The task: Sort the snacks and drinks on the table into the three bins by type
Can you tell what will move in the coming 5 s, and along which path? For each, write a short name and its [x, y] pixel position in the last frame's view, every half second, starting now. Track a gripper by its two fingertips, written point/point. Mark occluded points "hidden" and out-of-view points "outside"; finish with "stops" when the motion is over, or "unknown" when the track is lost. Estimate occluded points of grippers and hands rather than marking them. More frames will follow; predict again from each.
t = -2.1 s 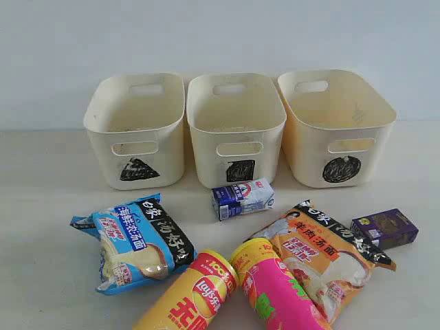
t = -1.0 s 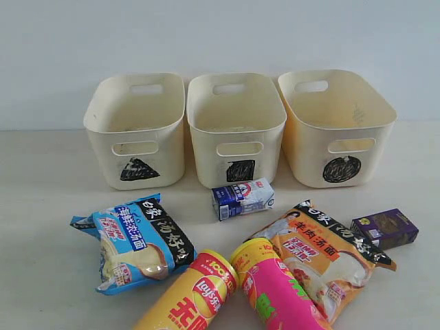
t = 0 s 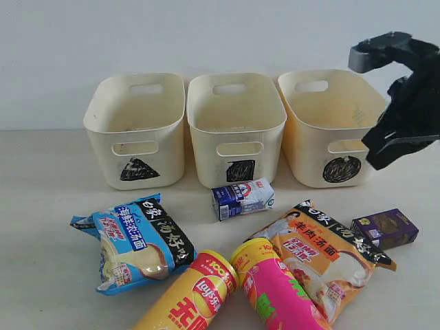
orange instant noodle bag: [319, 260] [319, 260] [319, 260] [319, 260] [319, 260] [319, 260] [319, 261] [319, 264] [320, 263] [326, 245] [333, 227]
yellow Lay's chip can: [186, 303] [186, 303] [186, 303] [186, 303] [185, 303] [184, 303] [181, 304] [171, 304] [162, 304] [159, 302] [156, 301]
pink Lay's chip can: [280, 294] [280, 294] [280, 294] [280, 294] [280, 295] [279, 296] [277, 297] [272, 301] [269, 304] [275, 301] [282, 298]
robot's right gripper: [372, 163]/[372, 163] [339, 207]/[342, 205] [321, 227]/[344, 210] [308, 217]/[331, 198] [310, 221]/[332, 200] [310, 235]/[331, 214] [305, 251]/[325, 232] [309, 257]/[321, 246] [312, 248]/[325, 239] [326, 216]/[332, 209] [329, 196]/[335, 189]

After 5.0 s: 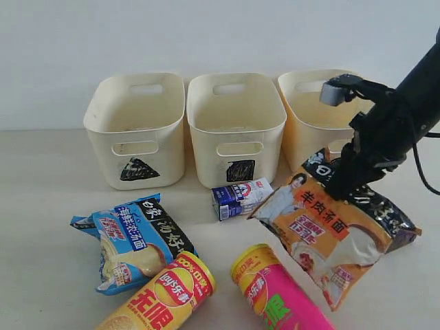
orange instant noodle bag: [333, 227] [329, 107] [342, 56] [344, 94] [342, 121] stops
robot's right gripper: [329, 196]/[335, 189] [337, 82]/[346, 82] [356, 25]/[369, 26] [356, 68]/[368, 68] [353, 53]/[376, 52] [406, 61]/[406, 60] [394, 64]/[394, 64] [394, 66]/[394, 66] [427, 89]/[427, 89] [422, 107]/[422, 107] [279, 122]/[279, 122]

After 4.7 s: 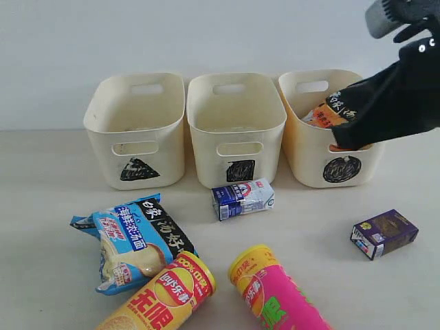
blue instant noodle bag: [136, 243] [136, 243] [136, 243] [136, 243] [136, 243] [136, 243] [137, 237] [139, 230] [136, 220] [118, 199] [166, 138]
yellow Lay's chip can: [156, 301] [156, 301] [156, 301] [156, 301] [156, 301] [156, 301] [157, 302] [159, 302] [160, 302] [153, 300] [145, 297]
robot's right gripper: [349, 97]/[349, 97] [228, 137]/[228, 137] [178, 178]/[179, 178] [92, 239]/[126, 193] [61, 284]/[113, 222] [82, 290]/[130, 234] [90, 276]/[140, 228] [126, 258]/[146, 239] [124, 223]/[134, 212] [108, 205]/[118, 192] [139, 160]/[149, 146]

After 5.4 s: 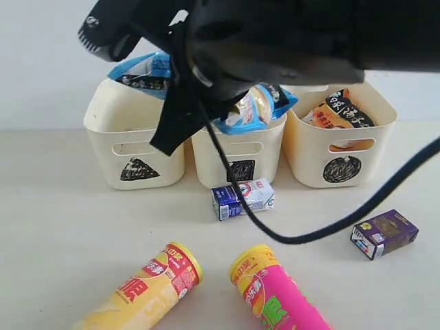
blue instant noodle bag: [205, 89] [280, 52] [310, 50] [332, 52] [322, 73] [311, 95] [305, 107] stops
yellow Lay's chip can: [139, 295] [149, 298] [146, 297] stops
robot's right gripper: [193, 94]/[203, 79] [268, 56]/[277, 42] [316, 22]/[327, 15] [328, 47]/[339, 47] [315, 74]/[327, 78] [308, 68]/[345, 74] [388, 48]/[388, 48] outside [423, 198]/[423, 198] [399, 240]/[382, 205] [389, 250]/[368, 217]

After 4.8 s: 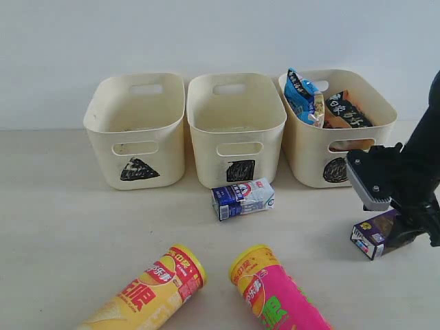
purple drink carton: [384, 234] [383, 233] [383, 229] [389, 214] [358, 197] [302, 167] [278, 104] [279, 68] [262, 77] [249, 89] [245, 120]
robot's right gripper: [389, 246]/[369, 213] [389, 248]/[368, 216] [387, 243]/[371, 219] [391, 232]/[379, 207] [356, 215]/[350, 187] [289, 183]/[301, 158] [262, 108]/[285, 91] [264, 70]/[289, 56] [243, 77]/[267, 66] [233, 88]/[256, 80] [227, 92]/[261, 81]

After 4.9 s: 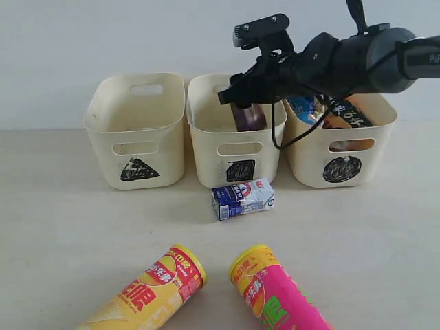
purple drink carton: [247, 110] [234, 158] [234, 158] [234, 158] [234, 158] [234, 158] hidden hidden hidden hidden hidden
blue and white milk carton: [243, 199] [243, 199] [243, 199] [243, 199] [243, 199] [243, 199] [243, 199] [242, 199] [241, 197] [240, 199] [242, 213]
robot's right gripper: [229, 94]/[259, 84] [225, 86]/[257, 72] [247, 127]/[247, 127] [238, 187]/[241, 156] [205, 188]/[240, 165] [220, 197]/[263, 176] [224, 212]/[257, 180] [234, 229]/[240, 182] [235, 230]/[237, 183] [235, 212]/[236, 192] [238, 218]/[239, 203]

